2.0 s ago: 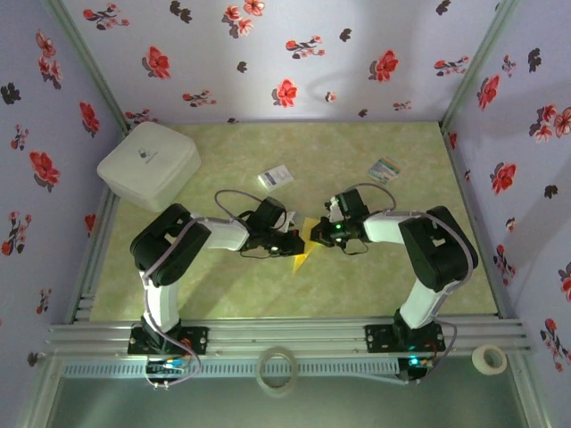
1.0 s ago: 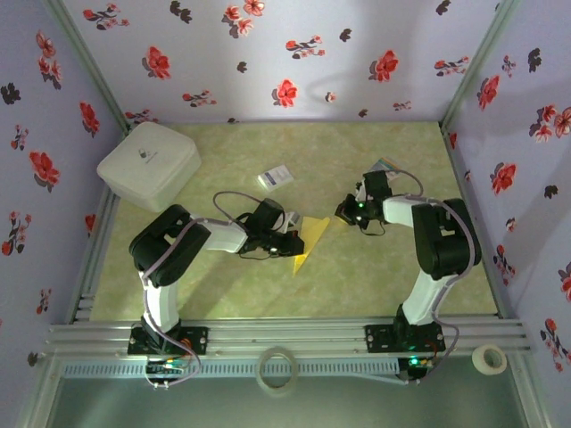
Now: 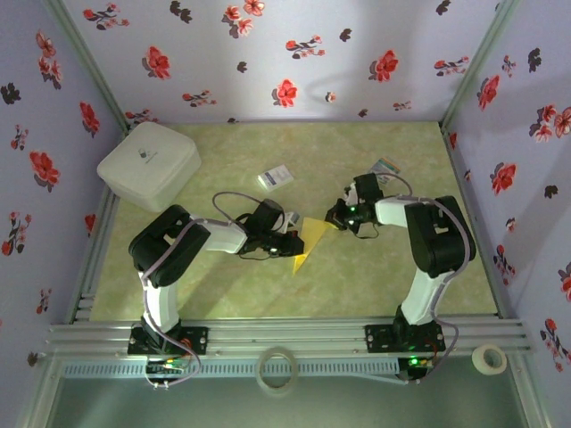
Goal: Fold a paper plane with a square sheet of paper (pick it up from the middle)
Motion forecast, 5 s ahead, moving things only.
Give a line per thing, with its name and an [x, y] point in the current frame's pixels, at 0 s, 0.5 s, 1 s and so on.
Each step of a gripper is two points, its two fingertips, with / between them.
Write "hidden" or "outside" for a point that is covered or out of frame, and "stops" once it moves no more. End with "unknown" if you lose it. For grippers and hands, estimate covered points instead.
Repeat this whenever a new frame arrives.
robot's left gripper: [304, 253]/[304, 253] [304, 253]/[304, 253] [303, 254]/[303, 254] [303, 252]/[303, 252] [311, 252]/[311, 252] [308, 255]/[308, 255] [304, 262]/[304, 262] [297, 268]/[297, 268] [288, 269]/[291, 269] [283, 248]/[287, 247] [285, 251]/[290, 249]
robot's right gripper: [326, 221]/[326, 221] [319, 216]/[319, 216] [317, 231]/[317, 231] [317, 232]/[317, 232] [317, 232]/[317, 232] [317, 232]/[317, 232] [318, 232]/[318, 232] [318, 232]/[318, 232] [317, 232]/[318, 232] [316, 227]/[318, 228] [322, 233]/[325, 235]

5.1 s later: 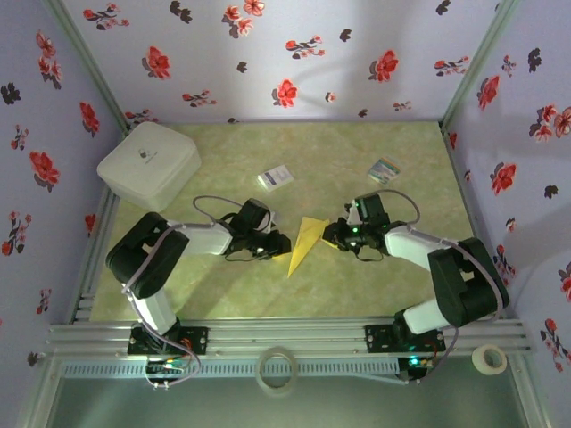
yellow paper plane: [306, 239] [306, 239] [306, 239] [306, 239] [306, 239] [306, 239] [293, 234] [279, 230] [277, 233] stops
robot's left gripper: [286, 252]/[291, 250] [290, 253]/[296, 251] [292, 253]/[297, 251] [295, 253]/[299, 251] [297, 255]/[301, 253] [301, 254]/[303, 254] [293, 246]/[293, 246] [275, 242]/[275, 242] [275, 246]/[275, 246] [275, 249]/[277, 249] [275, 250]/[278, 251]
robot's right gripper: [322, 237]/[325, 240] [316, 243]/[319, 245] [308, 251]/[311, 253] [307, 256]/[309, 257] [307, 256]/[309, 257] [307, 256]/[309, 257] [313, 252]/[315, 253] [314, 250]/[317, 251] [312, 247]/[315, 248] stops

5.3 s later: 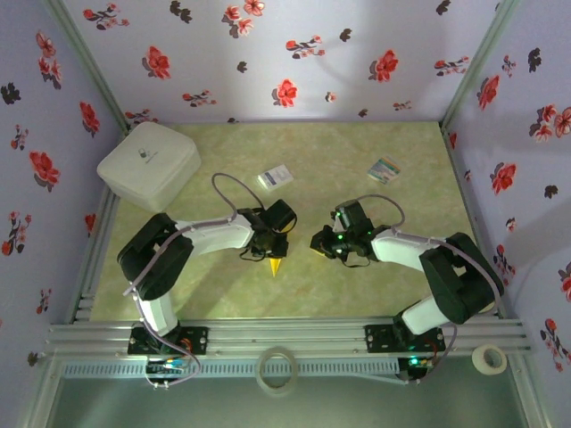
robot's left gripper: [276, 252]/[279, 252] [277, 252]/[282, 253] [276, 252]/[285, 253] [273, 251]/[285, 251] [275, 248]/[287, 247] [269, 236]/[283, 235] [217, 226]/[241, 223] [159, 221]/[192, 214] [158, 211]/[190, 208] [159, 199]/[191, 198] [152, 201]/[183, 196]
robot's right gripper: [311, 247]/[313, 248] [311, 247]/[313, 248] [313, 244]/[316, 246] [322, 241]/[325, 243] [326, 239]/[329, 241] [337, 222]/[345, 226] [378, 202]/[403, 208] [390, 205]/[415, 209] [389, 201]/[414, 206] [389, 198]/[419, 206] [389, 198]/[420, 206]

